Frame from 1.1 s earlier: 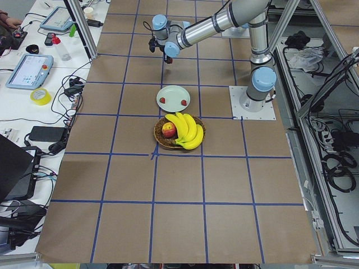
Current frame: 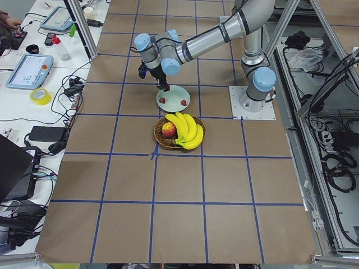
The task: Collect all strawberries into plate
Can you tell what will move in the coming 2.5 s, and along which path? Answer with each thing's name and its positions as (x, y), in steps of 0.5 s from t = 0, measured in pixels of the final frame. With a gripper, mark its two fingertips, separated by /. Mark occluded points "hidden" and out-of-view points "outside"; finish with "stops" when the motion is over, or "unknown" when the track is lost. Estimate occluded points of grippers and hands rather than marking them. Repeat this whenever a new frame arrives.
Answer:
small red strawberry: (167, 89) (171, 95) (176, 101) stops
robot's left gripper: (166, 92)/(166, 87) (165, 93)/(166, 83) (157, 76)/(158, 65) (160, 57)/(159, 46) (162, 51)/(162, 40) (166, 53)/(165, 42)

